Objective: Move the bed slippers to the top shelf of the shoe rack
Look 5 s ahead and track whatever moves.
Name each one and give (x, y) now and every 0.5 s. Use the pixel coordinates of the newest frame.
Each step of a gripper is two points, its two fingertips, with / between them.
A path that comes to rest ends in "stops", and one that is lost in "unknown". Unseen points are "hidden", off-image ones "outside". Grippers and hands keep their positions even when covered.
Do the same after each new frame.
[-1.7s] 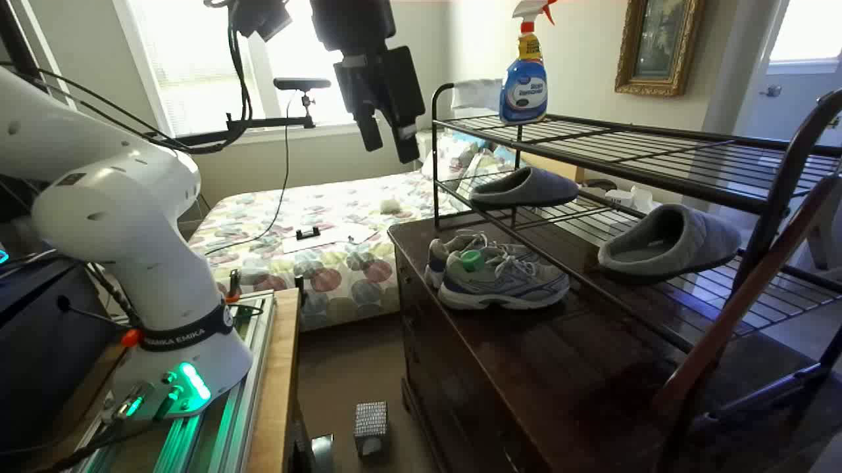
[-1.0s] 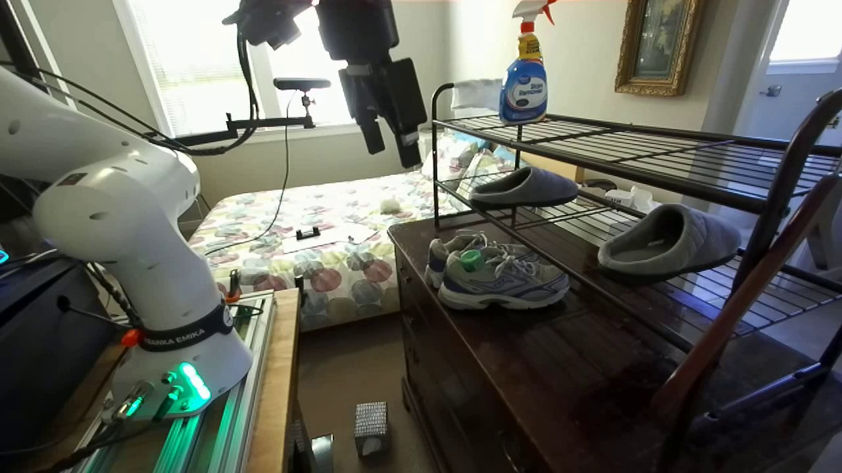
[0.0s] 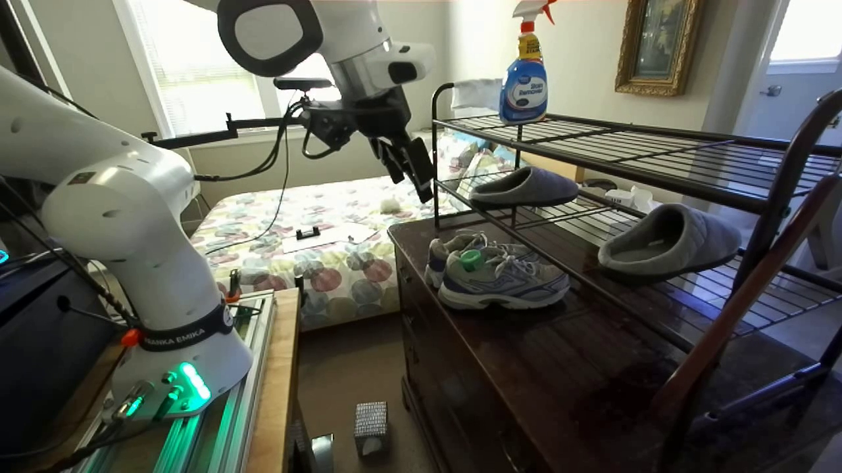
gripper: (427, 201)/(401, 184) (459, 174)/(433, 158) (478, 177)/(455, 157) (479, 199)/(456, 185) (483, 179)/(459, 169) (479, 170)/(457, 164) (477, 194)/(457, 186) (486, 202)/(467, 191) (497, 194)/(479, 182) (501, 195)/(482, 182) (507, 187)/(488, 175)

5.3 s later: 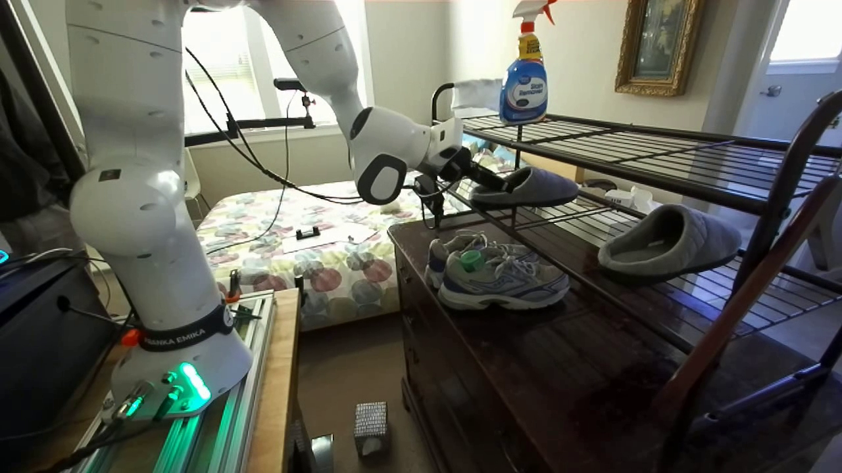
grey slipper: (525, 188) (525, 188) (525, 188) (524, 188) (521, 187) (479, 180) (445, 183) (419, 184) (405, 180) (402, 105) (412, 99)
gripper: (510, 189)/(492, 177) (522, 194)/(503, 181) (528, 203)/(511, 191) (526, 200)/(518, 195) (519, 197)/(518, 196) (485, 189)/(484, 189) (454, 193)/(453, 192) (432, 194)/(431, 193) (415, 181)/(414, 181) (407, 106)/(406, 105) (418, 98)/(416, 97)

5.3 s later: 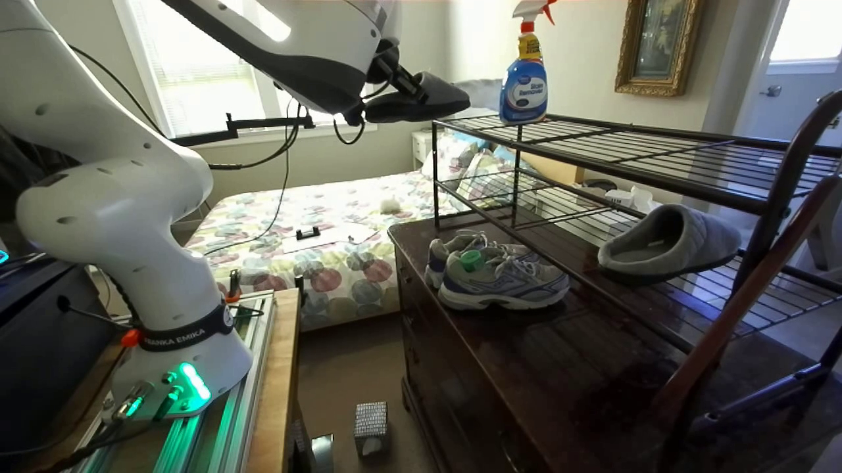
grey slipper: (418, 99) (462, 85) (488, 78) (515, 73) (533, 74) (554, 76) (569, 87) (567, 103) (567, 109) stops
gripper: (423, 102)/(421, 101) (463, 92)/(462, 90) (487, 87)/(486, 85) (513, 86)/(513, 84) (534, 80)/(533, 78) (559, 77)/(558, 76) (572, 90)/(570, 88) (567, 102)/(566, 101) (580, 92)/(568, 85) (554, 83)/(528, 76) (495, 119)/(472, 113)

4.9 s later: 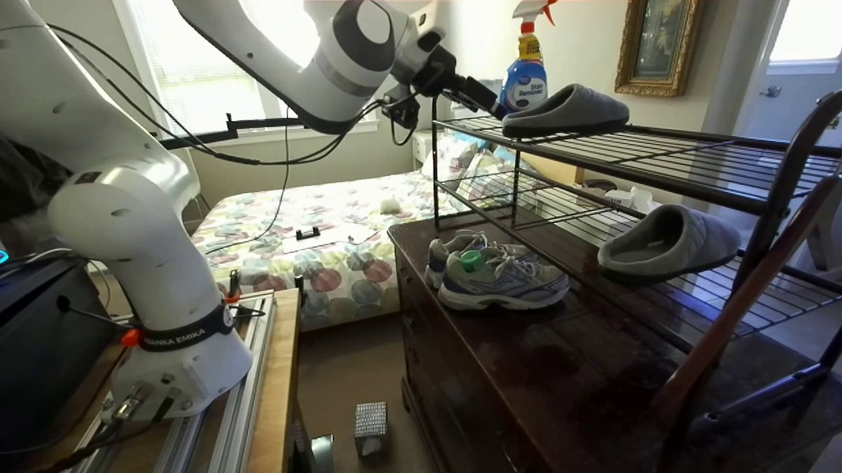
gripper: (502, 115)/(478, 109) (512, 90)/(488, 97) (517, 125)/(494, 134) (519, 182)/(490, 174) (529, 196)/(498, 182) (536, 209)/(504, 191) (539, 222)/(507, 202) (557, 234)/(522, 212) (575, 234)/(541, 212) (578, 251)/(545, 226) (577, 233)/(546, 213)

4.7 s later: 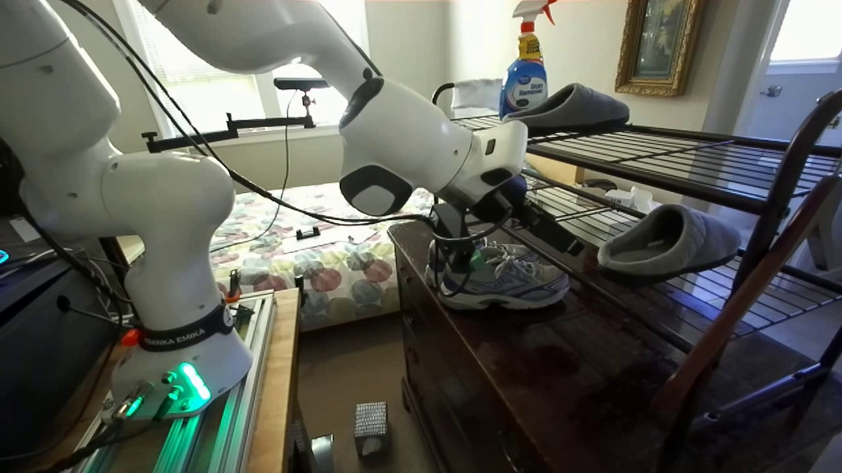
gripper: (578, 249)/(546, 224) (572, 228)/(543, 210) (594, 232)/(562, 216) (633, 224)/(595, 210) (641, 224)/(599, 211) (654, 222)/(607, 210) (652, 241)/(604, 228) (657, 267)/(612, 253) (645, 271)/(626, 266) (608, 258)/(606, 257) (592, 260)/(589, 259)

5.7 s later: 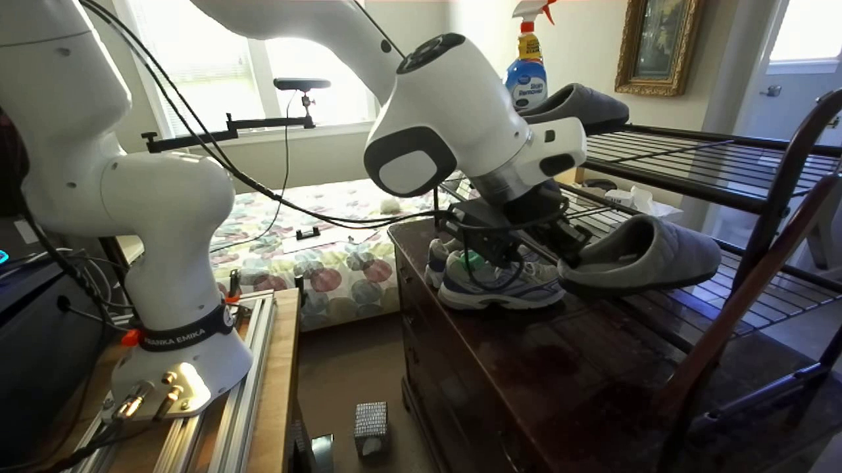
grey slipper: (641, 258) (637, 240) (633, 223) (623, 238) (613, 253) (611, 268) (629, 279) (627, 282) (638, 261) (652, 233) (662, 213)
gripper: (575, 265)/(573, 264) (573, 246)/(570, 245) (563, 216)/(561, 215) (531, 234)/(529, 233) (523, 243)/(521, 243) (536, 255)/(534, 254) (546, 280)/(543, 279) (546, 280)/(543, 279) (549, 268)/(546, 267) (532, 235)/(528, 234) (506, 175)/(502, 176)

